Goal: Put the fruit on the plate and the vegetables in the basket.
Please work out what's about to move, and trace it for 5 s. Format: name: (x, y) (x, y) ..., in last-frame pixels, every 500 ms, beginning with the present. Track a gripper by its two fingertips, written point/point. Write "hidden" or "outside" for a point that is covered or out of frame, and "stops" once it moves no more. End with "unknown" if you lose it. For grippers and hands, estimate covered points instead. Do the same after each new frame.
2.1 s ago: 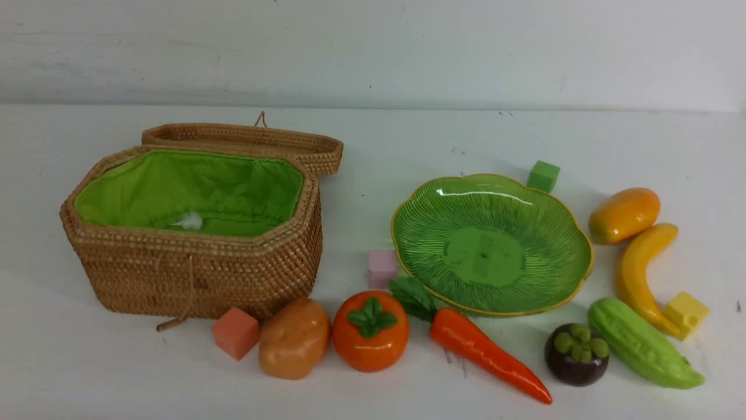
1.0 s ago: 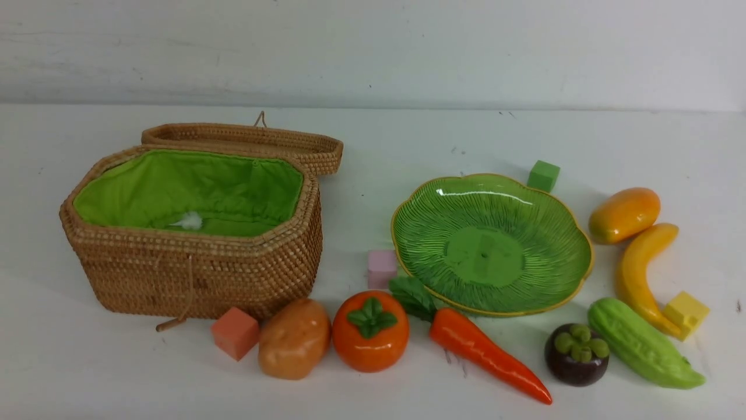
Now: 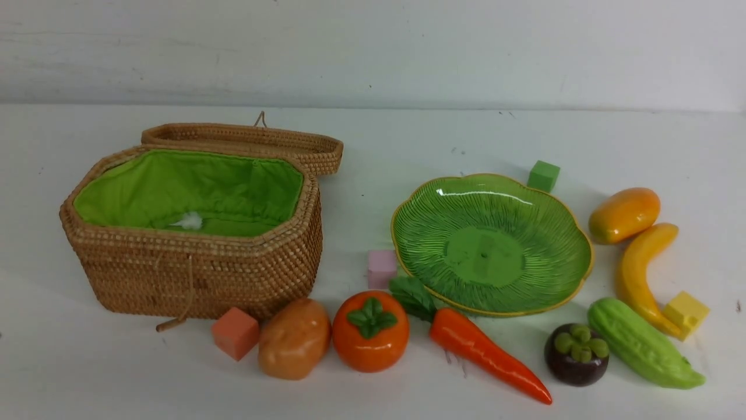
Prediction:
brown potato: (294, 338) (294, 338) (294, 338) (294, 338) (294, 338) (294, 338) (295, 338) (293, 350) (290, 374) (292, 385) (292, 390)
robot's left gripper: outside (114, 332)/(114, 332) (179, 349)/(179, 349) (271, 369)/(271, 369) (279, 329)/(334, 352) (272, 327)/(326, 350) (275, 332)/(325, 355) (261, 344)/(310, 367) (267, 374)/(316, 400) (274, 365)/(332, 394) (280, 377)/(333, 404)

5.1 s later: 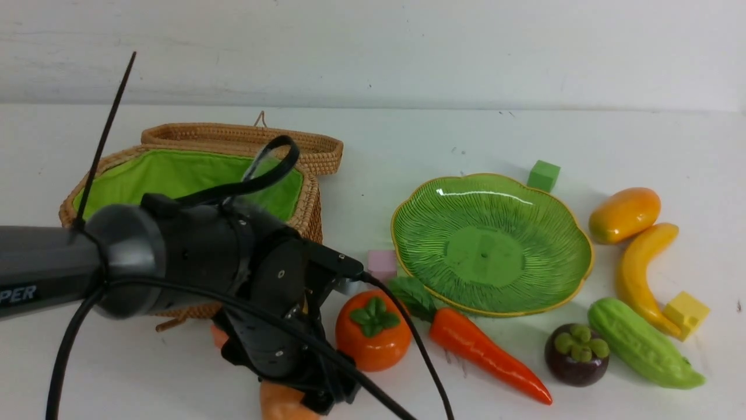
brown potato: (293, 391) (261, 225) (212, 182) (201, 192) hidden hidden hidden (162, 239) stops
orange persimmon: (374, 330) (374, 330) (374, 330) (374, 330) (374, 330) (374, 330) (374, 330) (374, 330) (374, 330) (363, 341) (356, 350)
robot's left gripper: (279, 376)/(332, 403) (230, 225)/(291, 261) (183, 159)/(231, 202) (164, 157)/(222, 196) (231, 201)/(256, 208) (376, 342)/(405, 370) (390, 316)/(428, 365) (379, 329)/(413, 376) (383, 333)/(400, 360) (379, 333)/(397, 360) (373, 332)/(389, 353)

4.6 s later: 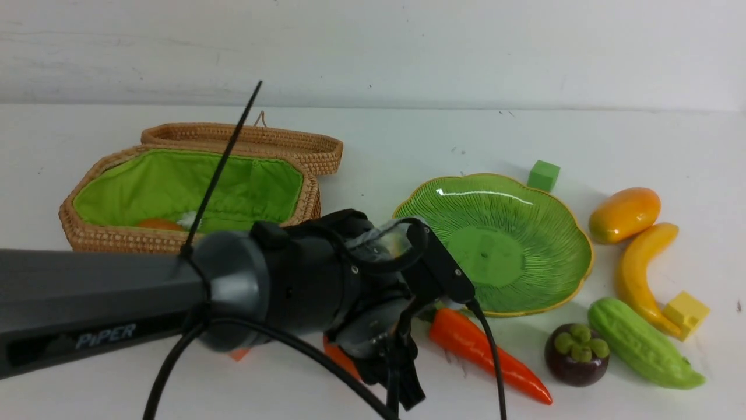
orange persimmon: (360, 344) (354, 351) (357, 353) (359, 354) (359, 354) (359, 354) hidden (371, 331) hidden (491, 232) (504, 246)
robot's left gripper: (373, 337)/(392, 363) (378, 334)/(385, 343) (377, 337)/(383, 343) (359, 324)/(410, 369) (366, 341)/(409, 387) (354, 337)/(389, 385) (354, 332)/(381, 370) (368, 321)/(399, 358) (375, 282)/(410, 319) (473, 204)/(514, 229) (485, 232)/(529, 262)

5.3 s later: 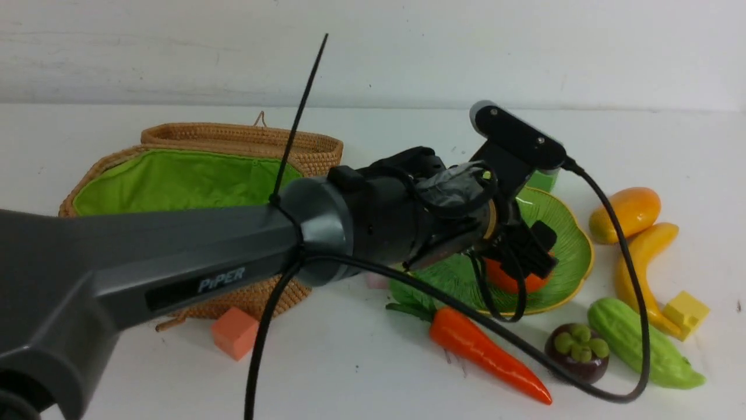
orange persimmon: (516, 259) (493, 271) hidden hidden hidden hidden hidden hidden (477, 274) stops
carrot with green leaves: (472, 341) (472, 341) (472, 341) (472, 341) (471, 341) (459, 351) (427, 370) (386, 360) (300, 268) (181, 185) (200, 204)
robot's left gripper: (481, 205)/(536, 239) (447, 271)/(447, 271) (502, 375)/(504, 392) (539, 366)/outside (523, 364)/(517, 406) (515, 347)/(507, 389) (495, 372)/(488, 408) (466, 382)/(466, 411) (357, 205)/(372, 232) (228, 133)/(243, 154) (228, 123)/(256, 171)

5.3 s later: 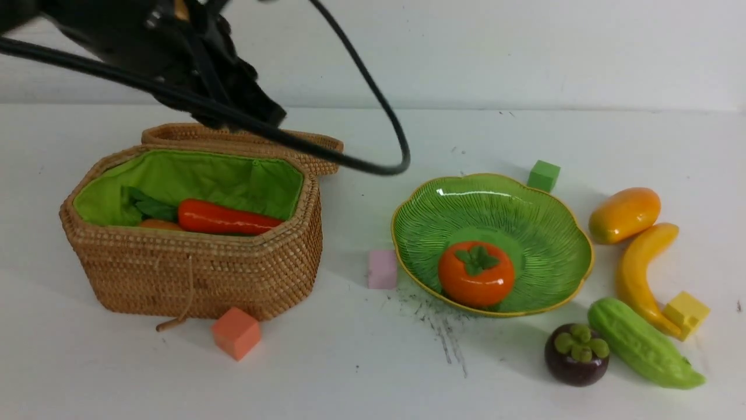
purple mangosteen: (577, 355) (577, 355) (577, 355) (577, 355) (577, 355) (577, 355) (576, 354) (574, 354) (570, 354) (575, 362) (562, 272)
robot's left gripper: (226, 105)/(242, 113) (185, 293)/(185, 293) (141, 263)/(141, 263) (138, 250)/(138, 250) (122, 203)/(122, 203) (127, 214)/(127, 214) (128, 217)/(128, 217) (130, 220)/(130, 220) (132, 227)/(132, 227) (132, 227)/(133, 228) (129, 220)/(131, 221)
robot's right gripper: outside (683, 308)/(689, 305) (598, 317)/(604, 315) (593, 316)/(600, 313) (602, 315)/(614, 310) (593, 343)/(638, 336) (560, 335)/(613, 332) (550, 352)/(603, 349) (539, 357)/(593, 354) (539, 362)/(590, 357) (547, 256)/(601, 252)

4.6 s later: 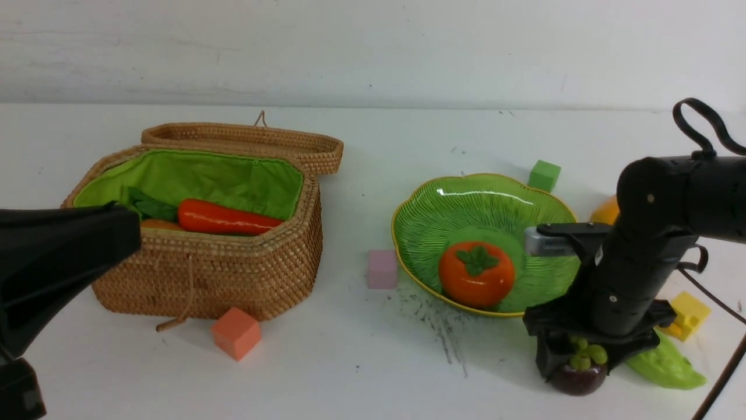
purple mangosteen: (577, 364) (559, 249) (541, 256) (536, 271) stops
green bitter gourd: (643, 344) (643, 344) (643, 344) (643, 344) (643, 344) (639, 348) (625, 356) (662, 342) (438, 187) (260, 128) (198, 155)
robot's left gripper: (131, 225)/(132, 226) (129, 220)/(131, 221) (132, 230)/(135, 232) (135, 240)/(138, 241) (142, 266)/(145, 268) (143, 270)/(147, 272) (143, 270)/(147, 273) (143, 272)/(148, 276) (58, 224)/(58, 224) outside outside
robot's right gripper: (544, 367)/(597, 361) (537, 230)/(588, 226) (520, 247)/(575, 240) (621, 229)/(653, 218) (622, 323)/(671, 294) (604, 355)/(643, 330) (594, 371)/(628, 352) (622, 350)/(663, 337) (423, 164)/(462, 147) (209, 140)/(253, 117) (160, 160)/(197, 132)

